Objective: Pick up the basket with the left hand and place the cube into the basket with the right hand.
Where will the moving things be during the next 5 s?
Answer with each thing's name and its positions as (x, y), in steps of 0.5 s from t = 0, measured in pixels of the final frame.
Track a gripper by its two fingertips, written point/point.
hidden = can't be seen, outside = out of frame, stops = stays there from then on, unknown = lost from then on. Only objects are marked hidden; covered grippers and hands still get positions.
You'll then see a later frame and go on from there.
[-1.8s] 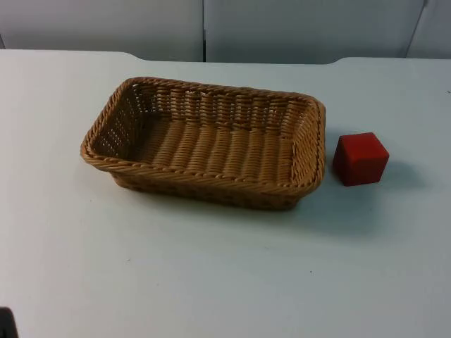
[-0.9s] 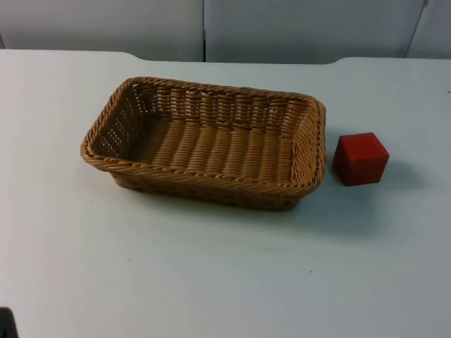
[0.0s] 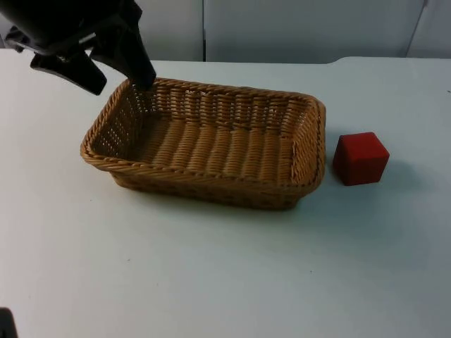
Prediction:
brown wicker basket: (205, 143) (205, 143) (198, 136) (182, 118) (187, 90) (191, 78) (192, 73) (186, 90) (178, 107) (181, 112) (189, 115)
left gripper: (148, 87)/(99, 91) (134, 120)/(91, 112) (116, 124)/(84, 112) (93, 85)/(77, 80) (90, 50)/(78, 47) (90, 54)/(77, 53) (89, 78)/(76, 80) (81, 103)/(68, 106) (67, 122)/(54, 125) (65, 131)/(52, 134) (72, 134)/(58, 137)

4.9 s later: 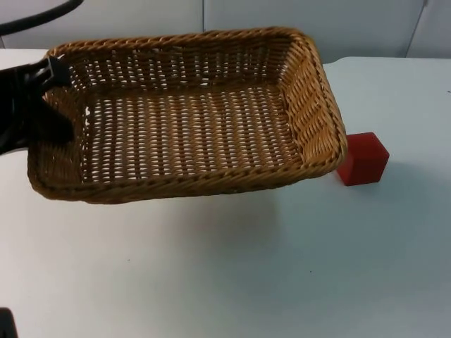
brown wicker basket: (187, 115) (197, 115) (203, 115) stops
left gripper: (70, 134)/(57, 137) (77, 134)/(64, 138) (82, 134)/(68, 139) stops
right gripper: outside outside outside outside outside outside outside outside (424, 46)/(450, 63) (379, 133)/(450, 145) (349, 89)/(410, 109)

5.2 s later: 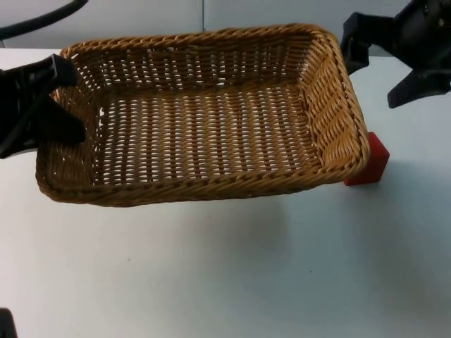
red cube: (361, 159) (361, 159) (361, 159) (360, 159) (353, 160) (352, 160) (360, 125) (355, 84) (285, 52) (215, 21) (214, 73)
right gripper: (333, 80)/(390, 103) (330, 127)/(379, 144) (330, 129)/(380, 145) (332, 131)/(379, 144) (343, 133)/(372, 143) (332, 138)/(376, 152) (339, 116)/(383, 128) (334, 88)/(376, 96) (259, 60)/(309, 67) (185, 32)/(243, 38) outside

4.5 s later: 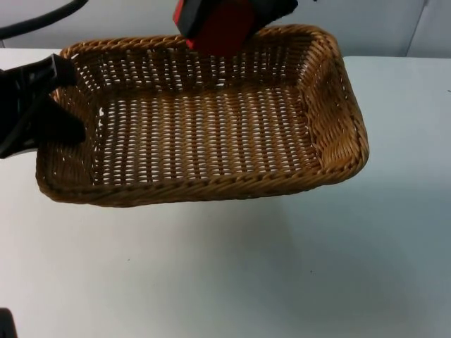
brown wicker basket: (203, 115) (202, 117) (200, 120) (199, 121) (199, 121) (204, 130) (214, 151) (225, 173) (202, 152) (193, 142) (223, 192)
red cube: (215, 21) (214, 73) (213, 124) (213, 155) (213, 155) (217, 163) (228, 183) (239, 202) (249, 205) (273, 202) (305, 234)
left gripper: (82, 134)/(68, 139) (81, 135)/(67, 139) (81, 136)/(67, 140) (81, 136)/(67, 140) (81, 136)/(67, 140) (88, 133)/(74, 137) (105, 126)/(92, 130) (122, 120)/(109, 123) (114, 70)/(101, 73) (99, 68)/(87, 72) (126, 125)/(109, 131)

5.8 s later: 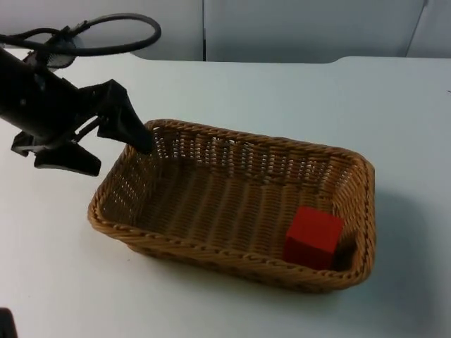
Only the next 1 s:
left gripper: (149, 148)/(98, 168) (57, 85)/(28, 97) outside

